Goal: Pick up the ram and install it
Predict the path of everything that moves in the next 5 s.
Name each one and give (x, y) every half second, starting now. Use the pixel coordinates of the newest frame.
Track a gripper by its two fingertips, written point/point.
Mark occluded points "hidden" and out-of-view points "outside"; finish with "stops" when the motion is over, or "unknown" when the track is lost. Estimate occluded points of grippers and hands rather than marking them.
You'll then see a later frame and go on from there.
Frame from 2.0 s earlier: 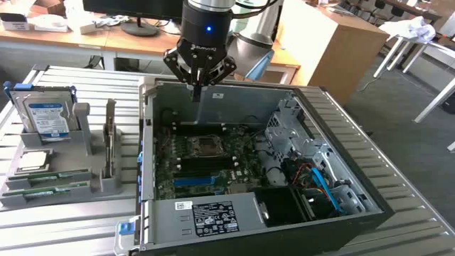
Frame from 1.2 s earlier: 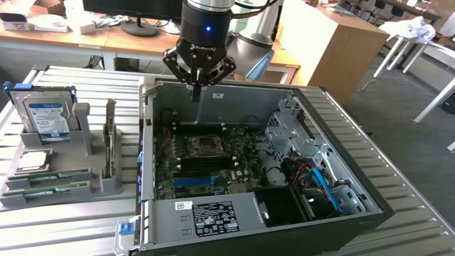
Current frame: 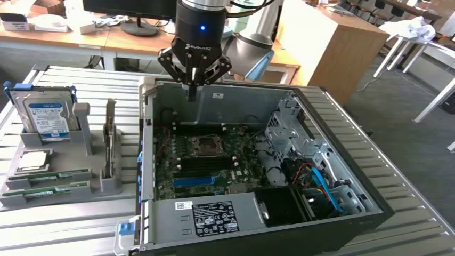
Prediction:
black two-finger gripper: (190, 100)/(193, 100) (187, 100)/(190, 100) (184, 100)/(187, 100) (181, 100)/(184, 100) (179, 100)/(182, 100) (177, 100)/(180, 100) (175, 100)/(178, 100) (171, 100)/(174, 100) (167, 100)/(171, 100) (164, 100)/(167, 100) (160, 100)/(164, 100)

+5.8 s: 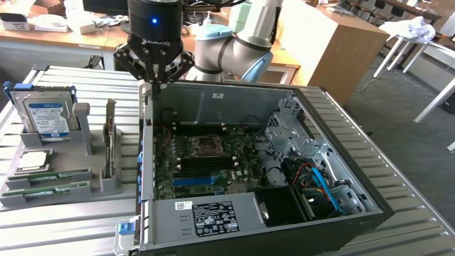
black two-finger gripper: (154, 100)/(158, 100) (150, 99)/(154, 99) (146, 99)/(150, 99) (142, 99)/(146, 99) (138, 99)/(142, 99) (134, 99)/(139, 99) (130, 99)/(135, 99) (126, 98)/(131, 98) (122, 98)/(127, 98) (119, 98)/(123, 98) (115, 98)/(120, 98)

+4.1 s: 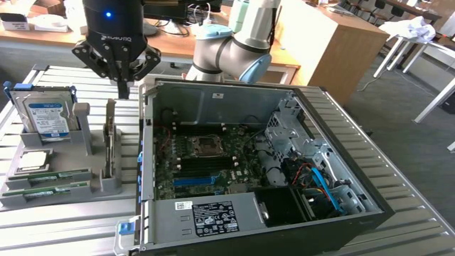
black two-finger gripper: (122, 98)/(126, 98) (118, 98)/(122, 98) (115, 98)/(119, 98) (112, 98)/(116, 98) (109, 98)/(113, 98) (106, 97)/(110, 97) (103, 97)/(107, 97) (99, 97)/(103, 97) (94, 97)/(98, 97) (89, 97)/(94, 97) (85, 97)/(89, 97)

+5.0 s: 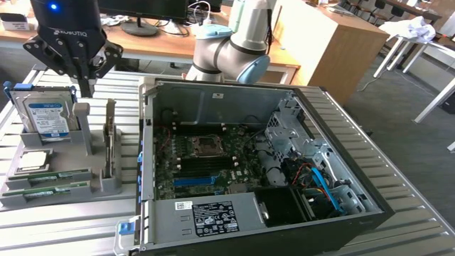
black two-finger gripper: (85, 97)/(89, 97) (79, 96)/(84, 96) (74, 96)/(78, 96) (70, 96)/(74, 96) (69, 96)/(73, 96) (69, 96)/(73, 96) (68, 97)/(73, 97) (67, 99)/(71, 99) (66, 101)/(70, 101) stops

